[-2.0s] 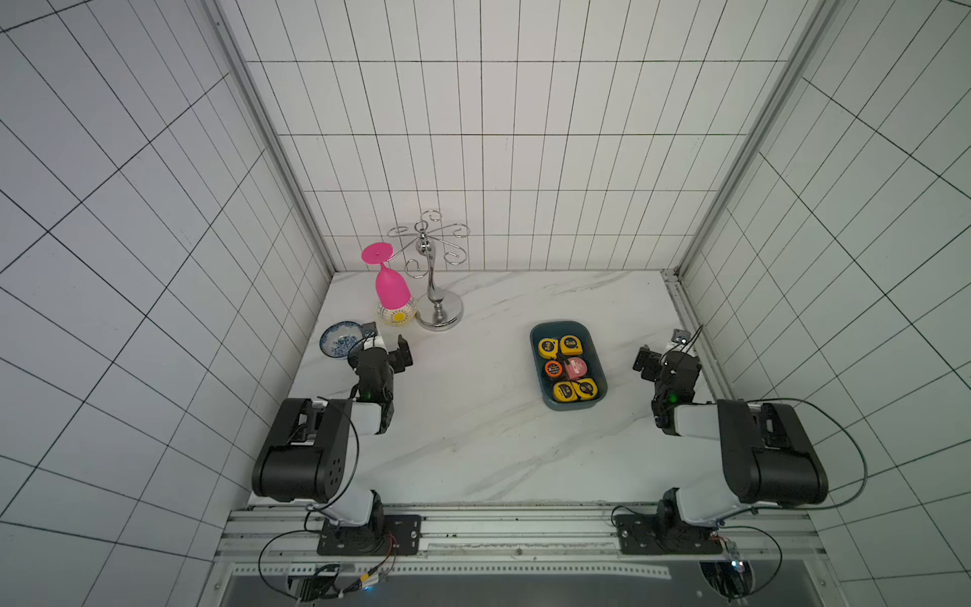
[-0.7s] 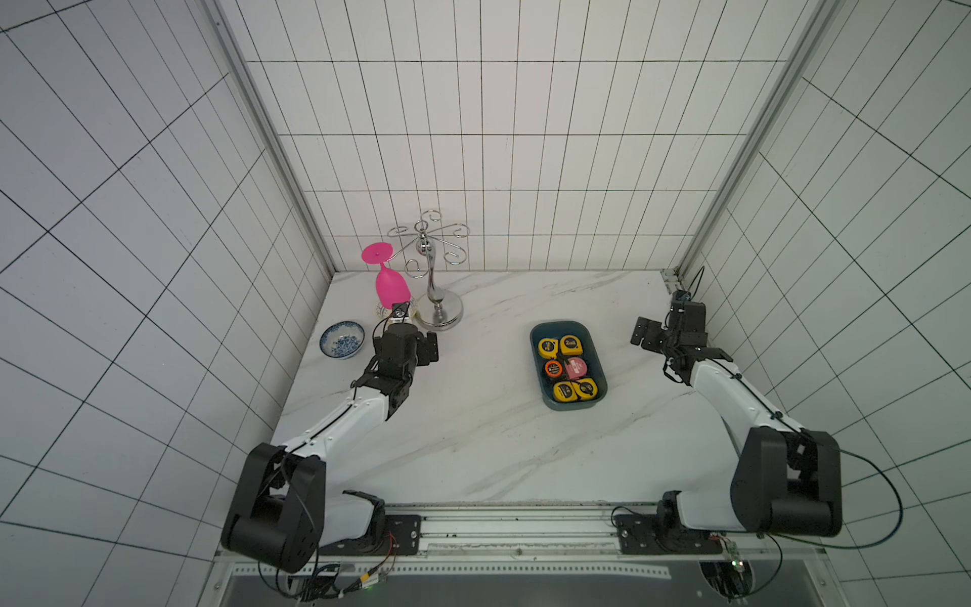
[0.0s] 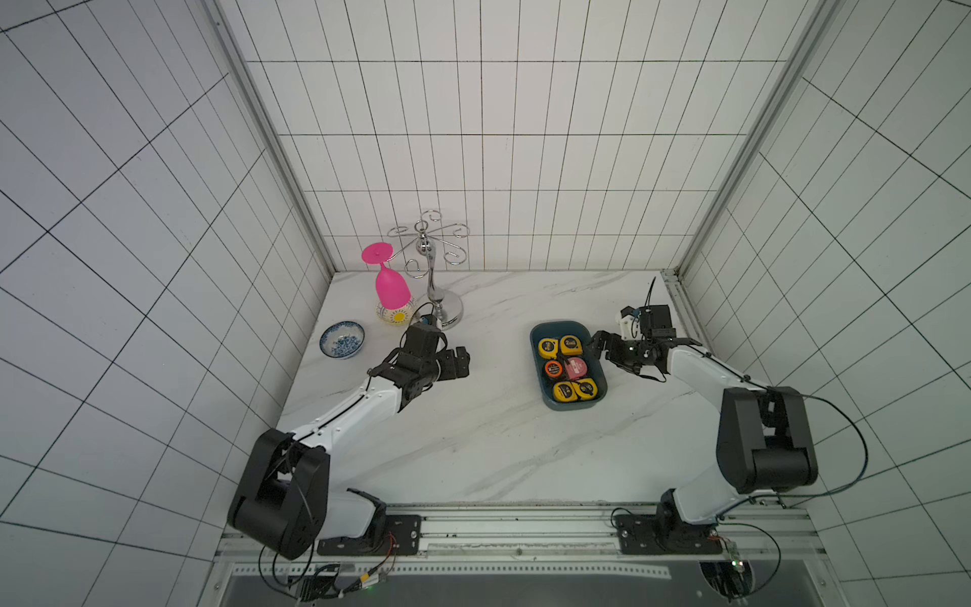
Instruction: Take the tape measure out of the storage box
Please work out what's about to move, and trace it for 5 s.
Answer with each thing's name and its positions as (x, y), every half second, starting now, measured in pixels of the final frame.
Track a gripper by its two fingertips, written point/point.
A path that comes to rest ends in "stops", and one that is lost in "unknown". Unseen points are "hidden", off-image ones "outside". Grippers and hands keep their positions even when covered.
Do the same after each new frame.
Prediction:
dark teal storage box: (567, 364) (555, 367) (538, 372) (534, 373) (517, 378) (502, 385) stops
orange and black tape measure: (554, 369) (542, 372) (523, 377) (519, 378) (503, 382) (487, 390) stops
pink tape measure: (577, 367) (563, 369) (545, 373) (542, 375) (528, 381) (511, 387) stops
yellow tape measure: (570, 344) (557, 346) (537, 351) (536, 352) (524, 358) (506, 363) stops
yellow tape measure: (548, 348) (534, 351) (516, 355) (514, 355) (502, 359) (485, 365) (481, 367) hidden hidden hidden hidden
yellow tape measure: (564, 392) (554, 395) (534, 399) (530, 400) (512, 406) (499, 413) stops
yellow tape measure: (586, 388) (573, 390) (555, 395) (552, 396) (534, 404) (520, 409) stops
robot's left gripper: (434, 362)/(468, 357) (471, 363)/(505, 359) (491, 375)/(521, 374) (486, 381)/(509, 381) (463, 384)/(486, 383) (443, 395)/(468, 394) (465, 375)/(493, 372) (474, 390)/(498, 384) (472, 393)/(495, 388) stops
robot's right gripper: (583, 347)/(611, 359) (554, 350)/(580, 357) (535, 357)/(561, 362) stops

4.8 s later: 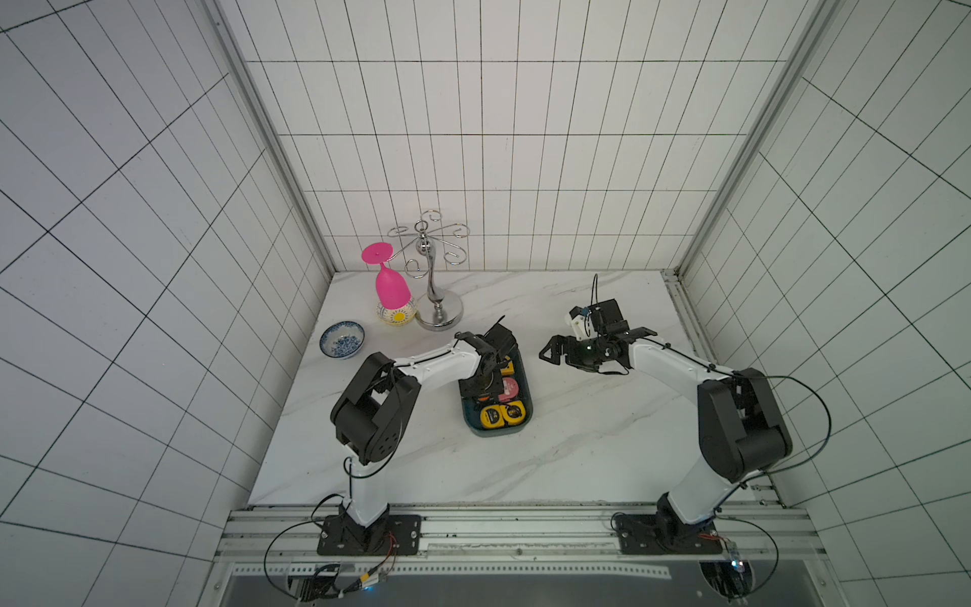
orange and black tape measure: (485, 393) (485, 382) hidden hidden (532, 325) (546, 326) (552, 327) (565, 336) (577, 349) (581, 358) (584, 361)
robot's left gripper: (472, 396)/(492, 392) (467, 389)/(489, 384) (475, 367)/(497, 361) (491, 338)/(512, 328) (520, 326)/(538, 311) (539, 329)/(556, 313) (544, 332)/(560, 316) (504, 336)/(533, 312) (474, 351)/(507, 332) (470, 353)/(503, 336) (466, 359)/(501, 344)
robot's right gripper: (541, 355)/(567, 362) (540, 355)/(567, 361) (542, 352)/(568, 358) (546, 346)/(571, 351) (544, 340)/(565, 341) (543, 329)/(559, 328) (546, 328)/(552, 328) (564, 328)/(571, 331) (576, 349)/(582, 357) (578, 354)/(586, 364) (579, 354)/(597, 373)

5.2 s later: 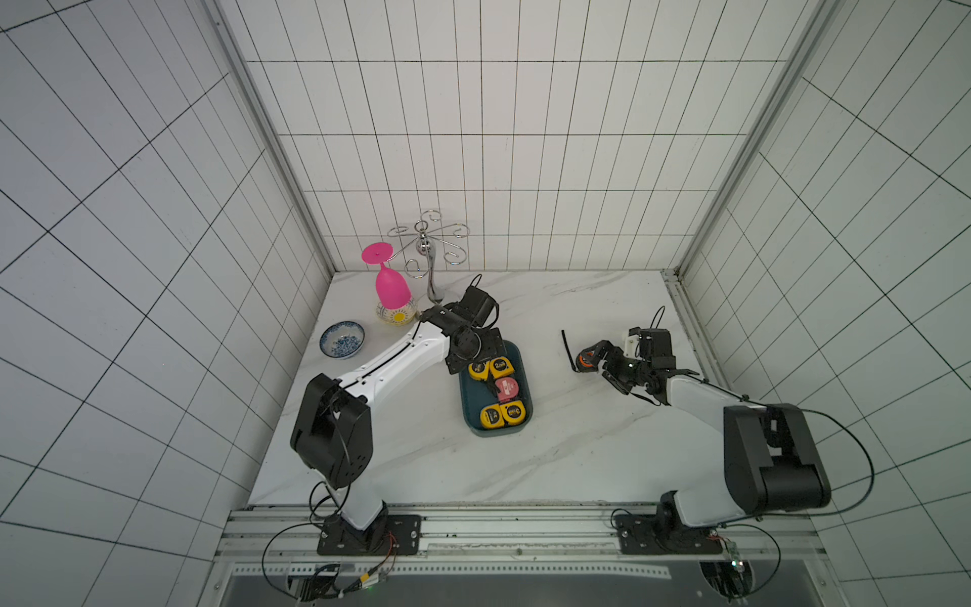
pink tape measure: (507, 388) (507, 390) (507, 391) (507, 391) (502, 391) (494, 393) (491, 394) (489, 395) (489, 395) (496, 380) (509, 356)
robot's left gripper: (466, 364)/(500, 351) (479, 381)/(511, 375) (487, 388)/(518, 385) (489, 387)/(520, 386) (487, 388)/(518, 387) (478, 392)/(508, 391) (474, 397)/(503, 395) (475, 395)/(503, 394) (476, 396)/(501, 397) (478, 392)/(499, 393) (488, 363)/(511, 359)

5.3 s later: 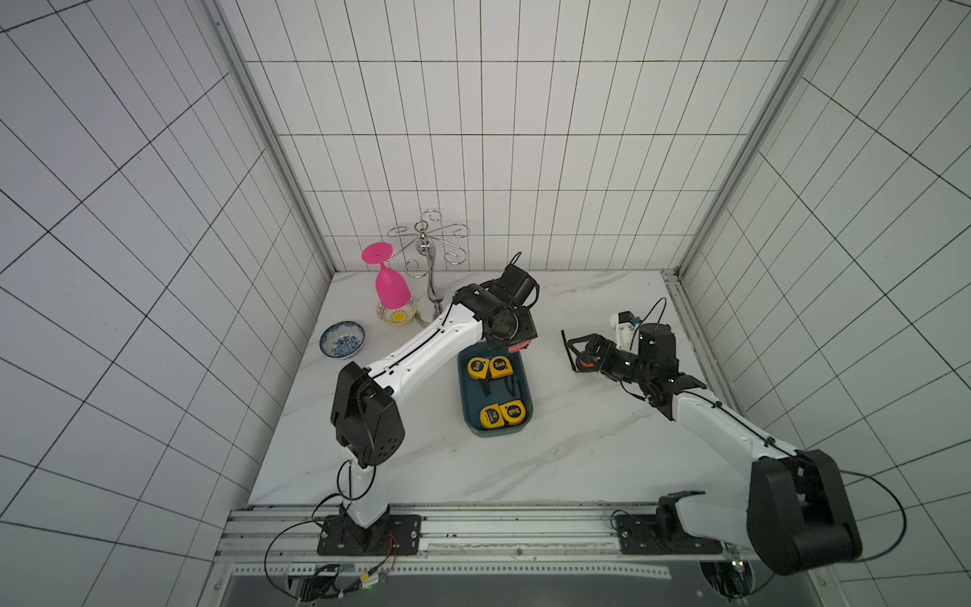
pink tape measure: (517, 341) (540, 335) (554, 334) (560, 337) (596, 334) (611, 352) (612, 362) stops
robot's left gripper: (509, 341)/(531, 334) (535, 335)/(555, 323) (549, 338)/(568, 325) (551, 340)/(570, 327) (522, 346)/(553, 325) (499, 358)/(529, 338) (488, 358)/(519, 338) (479, 361)/(512, 345) (477, 365)/(511, 355) (489, 365)/(516, 355) (493, 371)/(517, 362)
robot's right gripper: (568, 343)/(587, 356) (553, 343)/(571, 348) (553, 337)/(567, 338) (556, 337)/(561, 337) (596, 332)/(600, 334) (611, 355)/(615, 360) (610, 359)/(616, 368) (614, 363)/(627, 380) (615, 368)/(631, 386) stops

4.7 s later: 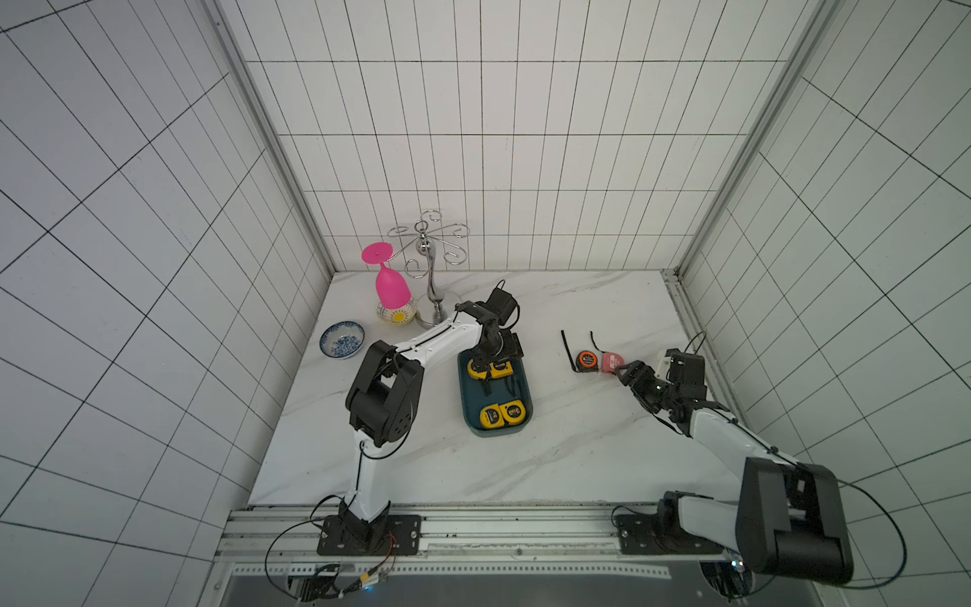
yellow tape measure: (501, 366) (501, 366) (501, 366) (502, 366) (502, 366) (502, 361) (511, 349) (527, 340) (542, 339) (552, 341) (549, 344)
robot's left gripper: (492, 368)/(518, 358) (491, 370)/(515, 362) (491, 366)/(516, 360) (490, 369)/(514, 364) (493, 371)/(513, 368) (492, 369)/(513, 366) (496, 353)/(518, 346) (522, 346)/(543, 335) (534, 345)/(553, 333) (542, 346)/(561, 333) (543, 350)/(561, 336)
robot's right gripper: (616, 369)/(632, 387) (616, 370)/(631, 387) (616, 370)/(631, 388) (615, 371)/(630, 389) (615, 371)/(630, 388) (613, 368)/(627, 385) (594, 361)/(608, 374) (565, 346)/(578, 354) (548, 345)/(559, 349) (544, 345)/(553, 347) (546, 342)/(551, 343)

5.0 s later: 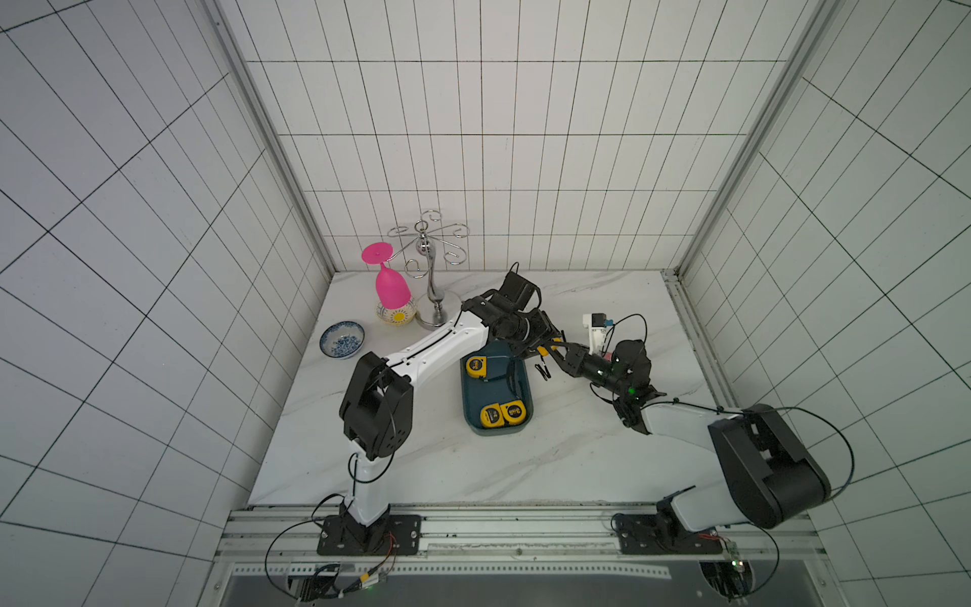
robot's left gripper: (543, 350)/(561, 336) (511, 343)/(539, 321) (469, 356)/(497, 333) (465, 355)/(494, 332) (460, 357)/(491, 336) (461, 349)/(495, 336) (470, 359)/(505, 358) (466, 364)/(500, 368) (471, 364)/(504, 368) (475, 366)/(509, 370) (479, 364)/(513, 367)
robot's right gripper: (547, 342)/(551, 343) (547, 347)/(552, 349) (547, 344)/(551, 348) (546, 352)/(551, 357) (545, 353)/(555, 363) (550, 349)/(566, 362) (557, 341)/(578, 357) (565, 342)/(586, 360) stops

